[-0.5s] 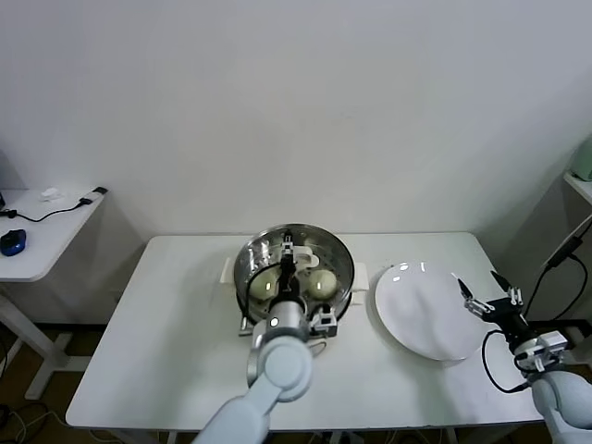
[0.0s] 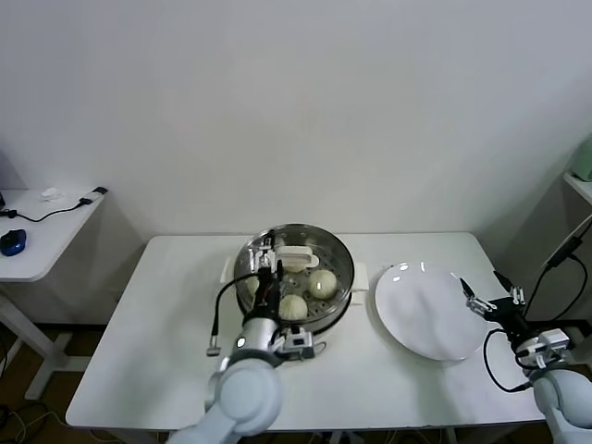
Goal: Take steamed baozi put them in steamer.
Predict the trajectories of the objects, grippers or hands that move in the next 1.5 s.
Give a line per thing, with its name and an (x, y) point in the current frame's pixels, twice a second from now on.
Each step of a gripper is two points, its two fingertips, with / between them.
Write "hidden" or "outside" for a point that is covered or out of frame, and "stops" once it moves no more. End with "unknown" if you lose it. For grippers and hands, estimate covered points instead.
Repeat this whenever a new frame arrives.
robot's left gripper: (271, 232)/(279, 261) (212, 239)/(236, 265) (149, 265)/(191, 275) (127, 296)/(170, 295)

